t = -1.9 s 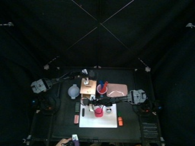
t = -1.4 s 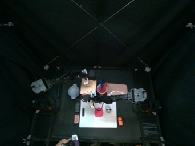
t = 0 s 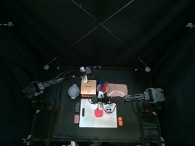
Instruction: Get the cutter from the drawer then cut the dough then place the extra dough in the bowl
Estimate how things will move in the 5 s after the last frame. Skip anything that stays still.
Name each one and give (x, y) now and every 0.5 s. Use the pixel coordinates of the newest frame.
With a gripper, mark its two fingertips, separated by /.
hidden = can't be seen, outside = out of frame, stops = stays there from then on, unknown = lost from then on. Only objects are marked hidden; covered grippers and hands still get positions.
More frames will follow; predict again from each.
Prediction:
round metal cutter: (109, 110) (109, 110) (109, 110) (109, 110) (108, 110) (103, 111) (100, 112) stops
left gripper: (89, 80)/(88, 79) (94, 84)/(94, 85) (94, 90)/(94, 91) (93, 91)/(93, 92) (91, 91)/(91, 92) (90, 92)/(90, 92) (90, 92)/(90, 92) (89, 92)/(89, 92) (89, 92)/(89, 93) (91, 95)/(91, 96) (94, 101)/(94, 102)
right gripper: (94, 100)/(94, 101) (105, 98)/(105, 101) (107, 104)/(108, 110) (107, 107)/(108, 112) (106, 109)/(107, 112) (102, 110)/(102, 112) (98, 111)/(98, 113) (97, 111)/(98, 113) (98, 110)/(98, 114) (99, 108)/(100, 114) (102, 107)/(103, 112)

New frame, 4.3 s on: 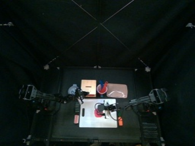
left gripper: (90, 93)/(90, 93) (93, 99)/(93, 100) (96, 105)/(96, 106) (95, 110)/(95, 111) (95, 110)/(95, 115) (97, 110)/(97, 115) stops
right gripper: (98, 108)/(99, 114) (101, 107)/(102, 113) (104, 106)/(105, 112) (102, 107)/(103, 113) (101, 109)/(102, 114) (101, 109)/(101, 115) (100, 110)/(101, 114) stops

